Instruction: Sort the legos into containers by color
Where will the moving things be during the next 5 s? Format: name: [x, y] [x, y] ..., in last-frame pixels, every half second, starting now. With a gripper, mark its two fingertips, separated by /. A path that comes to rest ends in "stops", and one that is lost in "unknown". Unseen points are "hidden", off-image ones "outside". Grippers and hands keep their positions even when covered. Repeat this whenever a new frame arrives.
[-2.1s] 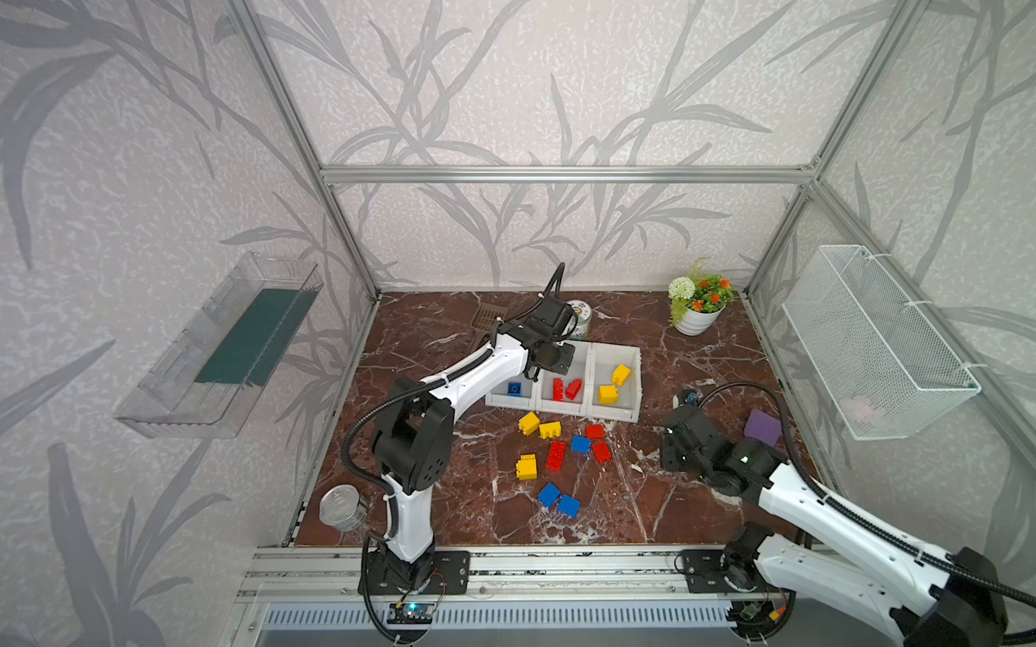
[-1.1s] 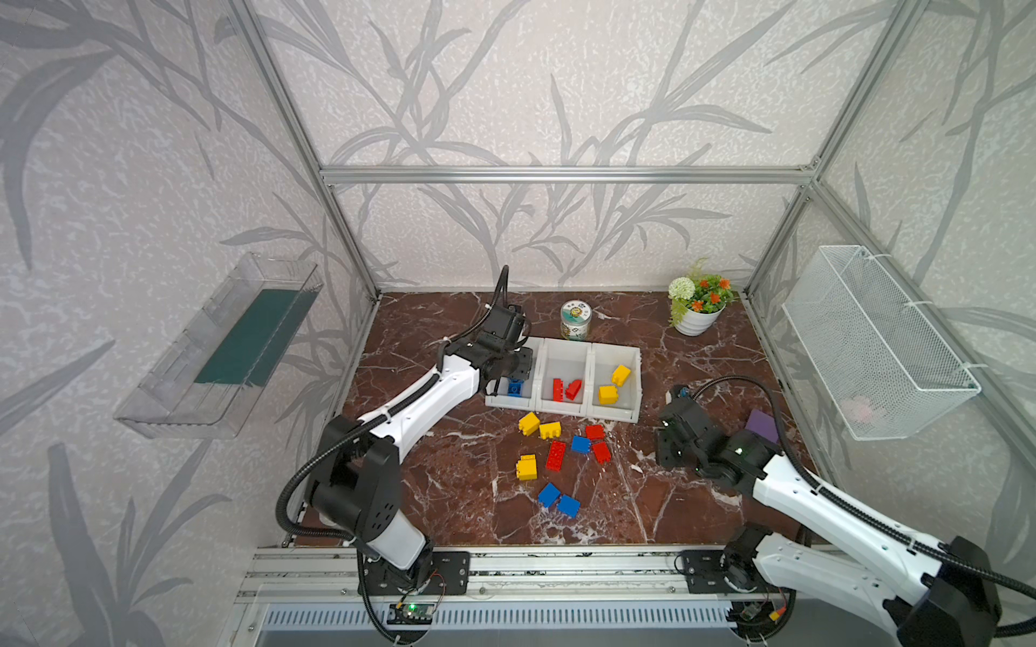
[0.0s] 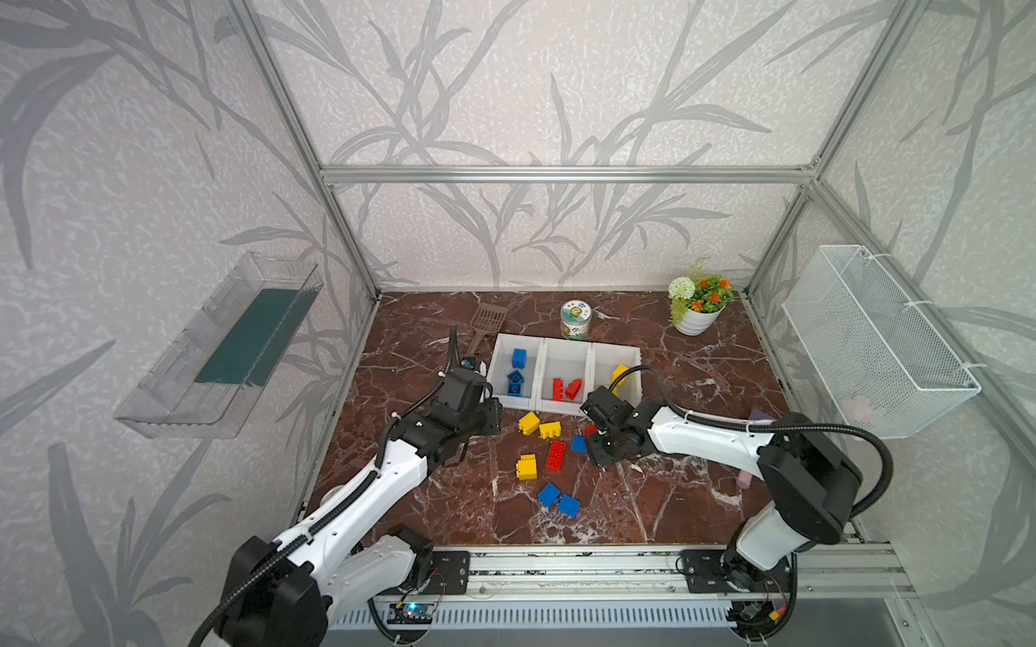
robot's left gripper: [485, 409]/[502, 408] [485, 413]/[502, 412] [484, 416]/[501, 414] [479, 421]/[497, 420] [479, 422]/[498, 420] [497, 436]/[516, 436] [512, 460]/[535, 461] [517, 473]/[542, 476] [523, 471]/[543, 474] [529, 452]/[545, 455] [579, 388]/[595, 394]
robot's right gripper: [591, 455]/[613, 448] [597, 456]/[608, 452] [573, 398]/[584, 393] [561, 380]/[579, 373] [563, 375]/[584, 367] [615, 424]/[638, 418] [642, 448]/[666, 448] [642, 453]/[666, 453] stops

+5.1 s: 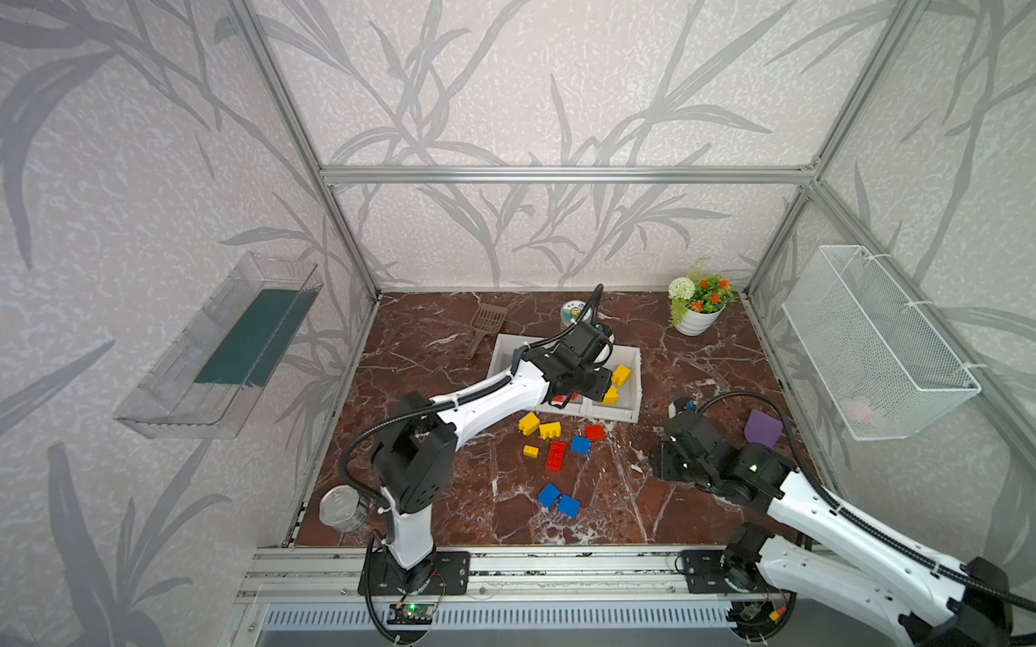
robot's left gripper: [595, 378]/[610, 385] [614, 370]/[635, 378] [572, 374]/[593, 380] [501, 407]/[526, 408] [485, 417]/[511, 416] [479, 426]/[506, 424] [479, 428]/[505, 425] [480, 430]/[507, 427] [480, 432]/[506, 429] [475, 435]/[501, 431] [472, 441]/[497, 437]
robot's right gripper: [649, 454]/[673, 456] [654, 459]/[678, 461] [653, 461]/[678, 462] [617, 466]/[640, 460] [571, 449]/[588, 435] [566, 447]/[580, 433] [569, 450]/[582, 438] [575, 454]/[584, 445] [578, 444]/[587, 436] [517, 372]/[527, 365] [510, 380]/[529, 367]

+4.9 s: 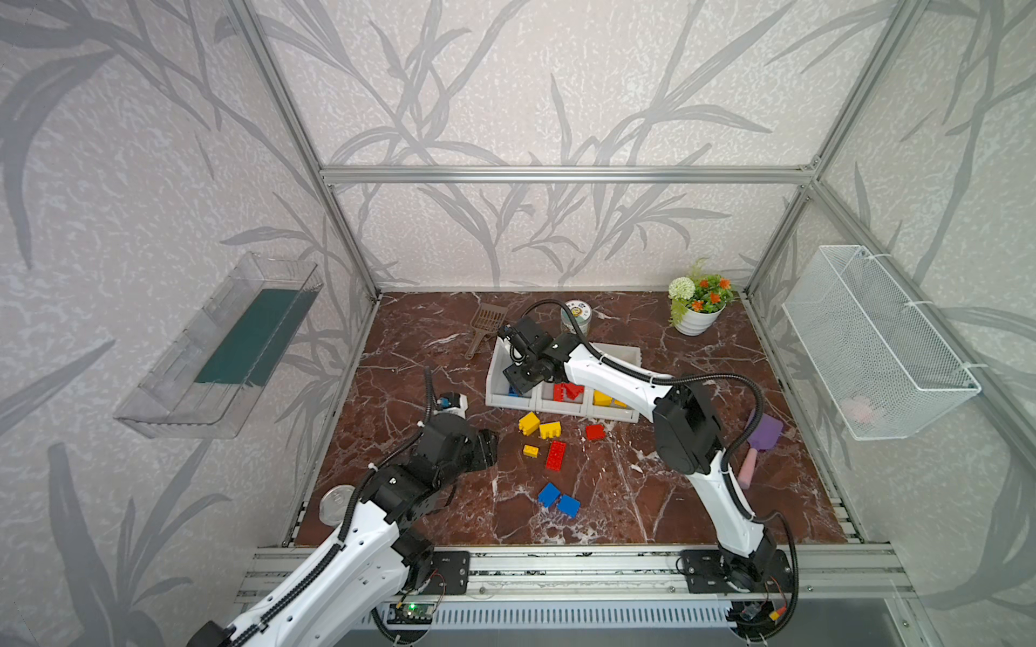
long red lego brick: [555, 456] [555, 456] [555, 456] [555, 456] hidden hidden hidden hidden hidden [568, 375] [568, 375]
robot's left gripper: [472, 440]/[498, 435] [474, 445]/[500, 441] [487, 450]/[513, 448] [526, 451]/[551, 456] [548, 448]/[570, 455] [557, 457]/[569, 462] [571, 429]/[582, 435] [560, 362]/[571, 364] [557, 360]/[575, 365] [539, 365]/[560, 370] [481, 392]/[506, 393]
robot's right gripper: [510, 381]/[528, 369] [529, 372]/[550, 358] [618, 446]/[643, 437] [650, 457]/[676, 457] [649, 459]/[675, 459] [650, 458]/[675, 459] [655, 460]/[680, 461] [659, 461]/[684, 462] [660, 462]/[685, 463] [660, 463]/[685, 464] [624, 454]/[650, 450]

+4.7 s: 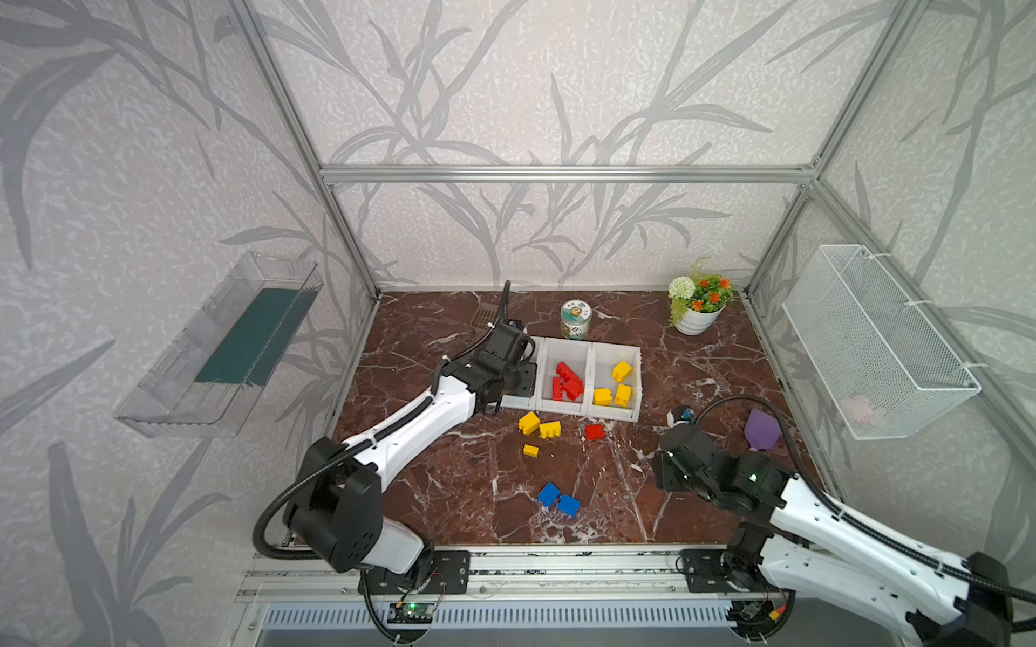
yellow lego brick: [550, 430] hidden hidden hidden hidden hidden hidden hidden [610, 380] stops
robot's left gripper: [512, 373]/[534, 376] [469, 407]/[495, 405] [464, 425]/[490, 421] [465, 429]/[491, 424] [466, 431]/[491, 426] [468, 432]/[493, 426] [472, 433]/[496, 429] [478, 431]/[502, 427] [497, 432]/[520, 432] [520, 414]/[542, 418] [527, 425]/[547, 430]
robot's right gripper: [652, 463]/[677, 463] [591, 444]/[617, 438] [543, 432]/[568, 424] [536, 433]/[560, 426] [538, 432]/[556, 427] [591, 382]/[610, 380] [605, 374]/[625, 373] [607, 373]/[633, 372] [632, 408]/[659, 409] [649, 429]/[677, 433] [658, 430]/[686, 435]

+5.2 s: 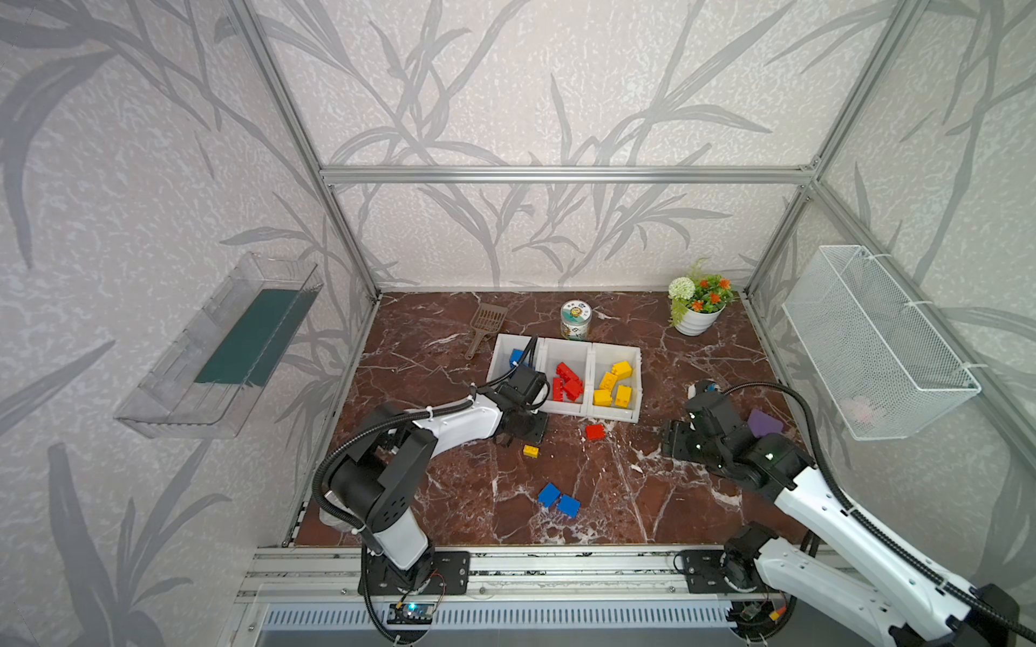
robot's left gripper: [532, 426]/[546, 430] [541, 431]/[552, 435] [594, 392]/[604, 396] [603, 364]/[613, 368] [596, 351]/[615, 357] [563, 361]/[587, 367] [498, 394]/[526, 398] [487, 399]/[516, 402] [481, 401]/[510, 403] [481, 402]/[510, 404] [480, 411]/[509, 413]
robot's right gripper: [660, 432]/[688, 438] [673, 437]/[701, 444] [677, 440]/[706, 448] [671, 445]/[698, 451] [667, 453]/[694, 457] [665, 453]/[693, 456] [622, 444]/[650, 443] [589, 438]/[616, 432] [588, 436]/[608, 432] [587, 435]/[603, 432] [574, 435]/[590, 428]

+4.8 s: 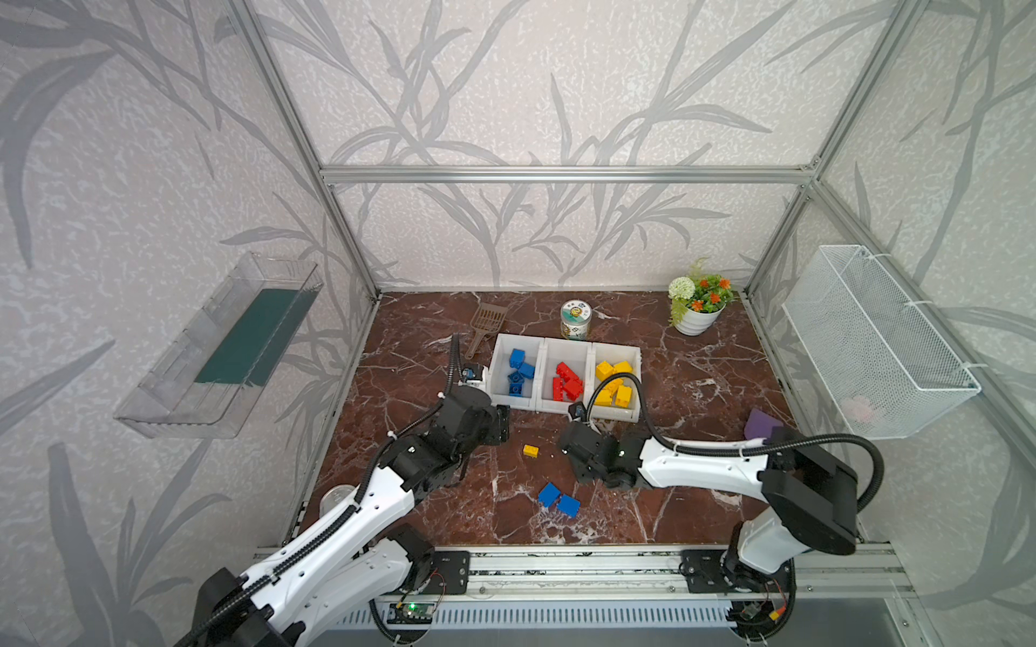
small yellow lego brick: [531, 451] [531, 451] [531, 451] [531, 451] [531, 451] hidden hidden hidden hidden hidden [614, 380]
robot's left gripper: [481, 407]/[510, 409] [481, 413]/[510, 414] [481, 415]/[509, 415] [486, 426]/[514, 428] [505, 448]/[531, 452] [523, 448]/[546, 453] [532, 448]/[543, 451] [568, 406]/[579, 410] [605, 378]/[615, 382] [601, 372]/[620, 381] [584, 368]/[604, 377]
robot's right gripper: [578, 455]/[593, 449] [559, 378]/[574, 373] [551, 378]/[575, 371] [575, 384]/[601, 377] [638, 426]/[667, 426] [657, 437]/[686, 441] [658, 439]/[688, 444] stops

